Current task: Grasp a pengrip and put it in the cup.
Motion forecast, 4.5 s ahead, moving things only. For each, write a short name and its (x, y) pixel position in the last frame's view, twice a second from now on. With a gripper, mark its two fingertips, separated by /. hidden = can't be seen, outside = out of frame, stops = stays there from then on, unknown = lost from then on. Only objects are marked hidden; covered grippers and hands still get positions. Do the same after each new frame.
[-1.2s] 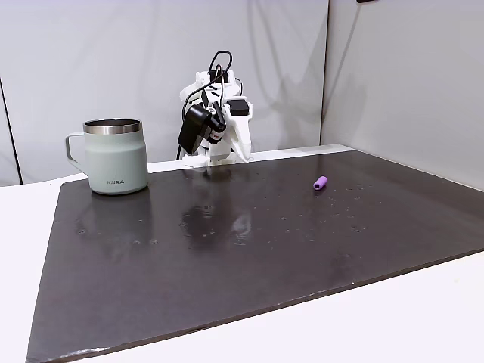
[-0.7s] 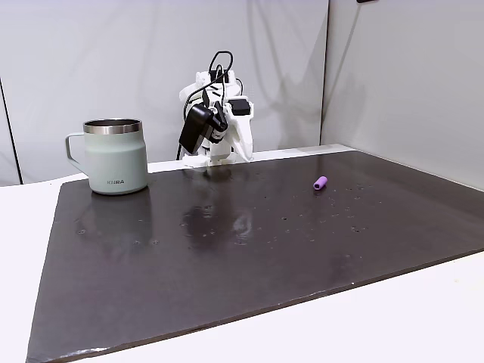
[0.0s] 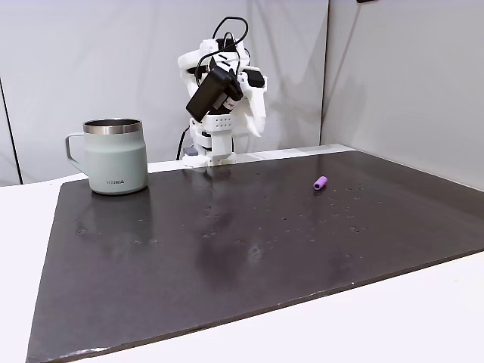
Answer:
purple pen grip: (320, 183) (320, 183) (320, 183) (319, 183) (313, 181) (307, 180) (272, 129) (219, 111) (163, 105) (107, 99)
white robot gripper: (258, 137)/(261, 133) (285, 150)/(302, 144) (295, 168)/(321, 165) (300, 180)/(329, 179) (301, 182)/(320, 181) (302, 183)/(310, 184) (269, 131)/(274, 131) (215, 111)/(219, 111) (158, 103)/(161, 104) (101, 95)/(103, 97)

